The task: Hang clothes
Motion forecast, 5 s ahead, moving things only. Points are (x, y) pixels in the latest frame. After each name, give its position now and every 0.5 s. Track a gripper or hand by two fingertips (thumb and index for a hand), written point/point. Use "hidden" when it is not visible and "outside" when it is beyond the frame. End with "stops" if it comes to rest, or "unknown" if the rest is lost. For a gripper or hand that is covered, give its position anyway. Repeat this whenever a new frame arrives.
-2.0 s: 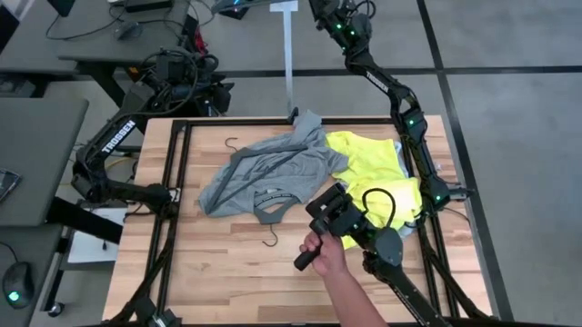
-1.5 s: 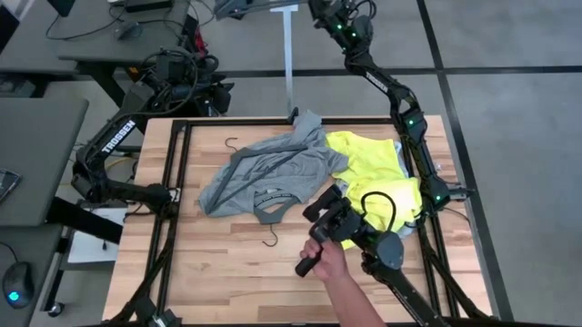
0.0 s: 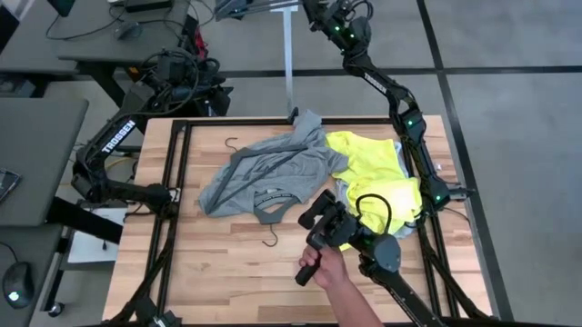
grey clothes hanger: (258, 5) (253, 5) (255, 8) (255, 8) (256, 4) (258, 5) (256, 6) (252, 6) (245, 11) (244, 37) (235, 96)
human hand: (317, 251)/(305, 254) (314, 257)/(302, 260) (311, 261)/(299, 264) (308, 264)/(298, 267) (307, 264)/(296, 268) (307, 259)/(295, 262) (304, 260)/(293, 263) (302, 267)/(290, 270) (297, 289)/(285, 292) (294, 310)/(283, 315) outside
robot's left gripper: (226, 81)/(233, 88) (226, 81)/(233, 88) (226, 81)/(232, 88) (226, 81)/(232, 88) (226, 80)/(232, 88) (226, 81)/(232, 88) (226, 81)/(232, 88) (226, 80)/(232, 88) (225, 80)/(232, 88) (215, 77)/(222, 85) (206, 102)/(212, 110)
robot's right gripper: outside (298, 1)/(295, 5) (297, 0)/(295, 3) (290, 8)/(288, 11) (289, 8)/(287, 11) (292, 4)/(291, 7) (292, 4)/(291, 6) (286, 8)/(286, 8) (281, 9)/(281, 9) (259, 42)/(259, 42) (247, 101)/(247, 101)

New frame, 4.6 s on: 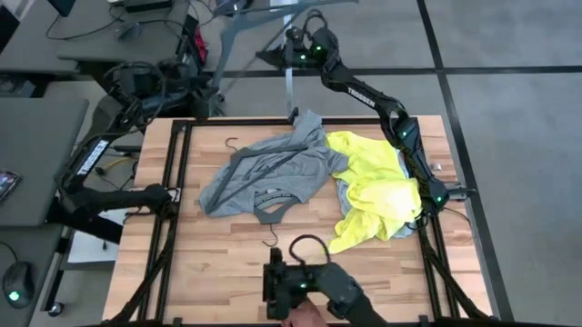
grey clothes hanger: (244, 44) (232, 108) (225, 158) (230, 177) stops
neon yellow shirt: (375, 189) (375, 189) (375, 189) (375, 189) (375, 189) (375, 189) (375, 189) (375, 189) (374, 189) (370, 187) (361, 181)
robot's left gripper: (210, 79)/(217, 87) (206, 105)/(212, 113) (203, 112)/(210, 120) (205, 115)/(211, 124) (240, 116)/(244, 125) (266, 144)/(268, 152) (246, 149)/(247, 157) (240, 146)/(240, 154) (241, 146)/(241, 154) (254, 130)/(256, 138) (288, 111)/(290, 120)
robot's right gripper: (256, 54)/(256, 54) (245, 112)/(245, 112) (233, 164)/(234, 164) (250, 166)/(251, 163) (320, 135)/(321, 130) (354, 158)/(357, 153) (344, 189)/(349, 186) (343, 198)/(349, 195) (346, 199)/(347, 198) (323, 143)/(323, 143) (304, 127)/(304, 127)

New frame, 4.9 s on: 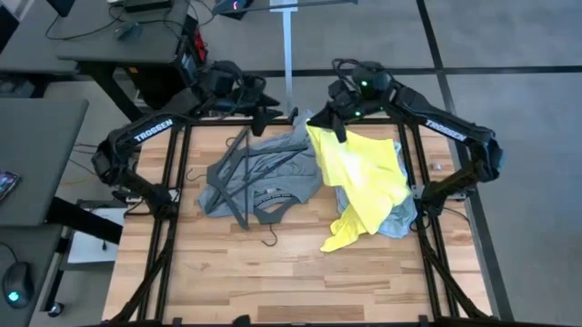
neon yellow shirt: (361, 181) (359, 182) (360, 181) (360, 180) (360, 180) (357, 177) (328, 165) (312, 160) (309, 159) (309, 159) (309, 150)
robot's left gripper: (282, 106)/(284, 114) (312, 130)/(314, 138) (307, 139)/(307, 145) (310, 125)/(310, 131) (316, 118)/(316, 125) (315, 128)/(315, 129) (269, 101)/(269, 101) (252, 98)/(252, 98) (250, 93)/(250, 93) stops
robot's right gripper: (306, 124)/(306, 124) (301, 132)/(301, 132) (307, 125)/(307, 125) (305, 122)/(305, 122) (304, 120)/(304, 120) (306, 116)/(305, 115) (345, 123)/(347, 117) (314, 140)/(316, 135) (304, 148)/(306, 139) (305, 148)/(308, 138) (344, 103)/(344, 103)

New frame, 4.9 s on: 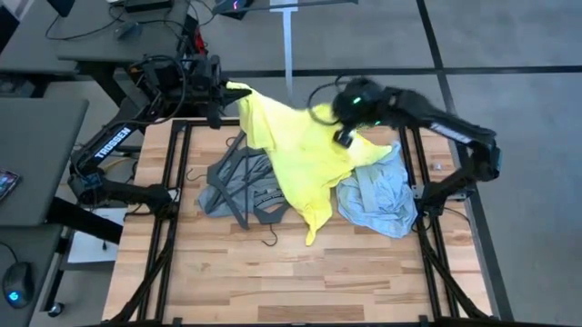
neon yellow shirt: (307, 153) (322, 129) (326, 117) (319, 143) (312, 171) (314, 184) (317, 195) stops
robot's left gripper: (251, 90)/(251, 90) (268, 77)/(268, 77) (279, 61)/(279, 62) (277, 122)/(277, 122) (243, 125)/(243, 125) (300, 116)/(300, 116) (315, 145)/(315, 145) (300, 128)/(303, 134) (268, 121)/(271, 127) (247, 136)/(251, 142) (231, 148)/(237, 153)
robot's right gripper: (335, 114)/(336, 114) (384, 66)/(384, 66) (387, 53)/(387, 53) (379, 101)/(379, 101) (395, 137)/(395, 137) (365, 139)/(365, 139) (371, 153)/(371, 153) (364, 136)/(368, 132) (346, 116)/(350, 111) (314, 141)/(317, 136) (292, 146)/(295, 140)

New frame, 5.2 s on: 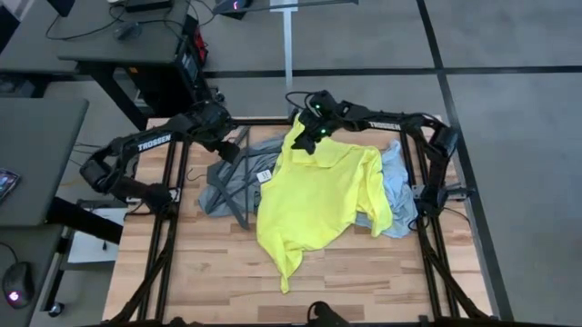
grey clothes hanger: (231, 177) (231, 177) (231, 163) (244, 144) (246, 148) (247, 151) (247, 152) (247, 152) (261, 136) (283, 108) (306, 80)
robot's left gripper: (223, 148)/(229, 152) (221, 161)/(225, 165) (229, 142)/(231, 145) (245, 120)/(246, 124) (249, 126)/(250, 130) (249, 128)/(250, 132) (250, 127)/(251, 131) (251, 126)/(252, 132) (249, 123)/(253, 132) (255, 132)/(261, 139) (265, 162)/(271, 166)
robot's right gripper: (290, 147)/(293, 142) (295, 154)/(299, 148) (300, 127)/(304, 123) (295, 104)/(297, 104) (282, 113)/(284, 112) (281, 119)/(284, 117) (280, 120)/(284, 118) (282, 120)/(282, 119) (294, 104)/(294, 104) (334, 69)/(334, 69) (350, 59)/(351, 58)

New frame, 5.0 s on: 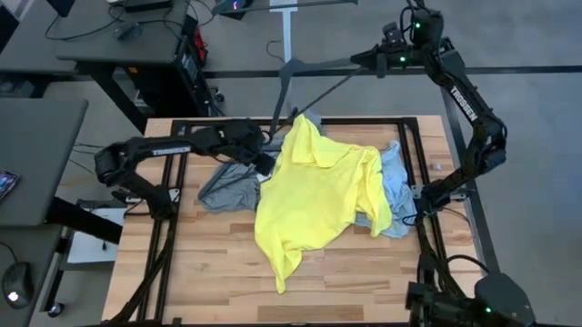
grey clothes hanger: (306, 80) (306, 80) (306, 81) (306, 83) (306, 84) (309, 94) (311, 98) (310, 100) (316, 95) (323, 86) (322, 84)
neon yellow shirt: (316, 193) (316, 193) (317, 193) (318, 195) (319, 197) (319, 197) (319, 197) (319, 197) (318, 195) (316, 186) (316, 180)
robot's left gripper: (265, 162)/(271, 166) (276, 172)/(282, 175) (294, 174)/(295, 174) (309, 194)/(309, 194) (285, 172)/(286, 174) (284, 188)/(285, 191) (285, 185)/(287, 188) (287, 197)/(289, 200) (282, 185)/(282, 185) (273, 146)/(273, 146) (275, 135)/(275, 135)
robot's right gripper: (350, 59)/(351, 58) (351, 59)/(351, 58) (351, 58)/(351, 58) (351, 58)/(351, 58) (350, 61)/(350, 60) (355, 71)/(355, 70) (355, 73)/(355, 72) (354, 75)/(354, 74) (364, 68)/(365, 67) (377, 66)/(377, 65) (374, 63)/(374, 63)

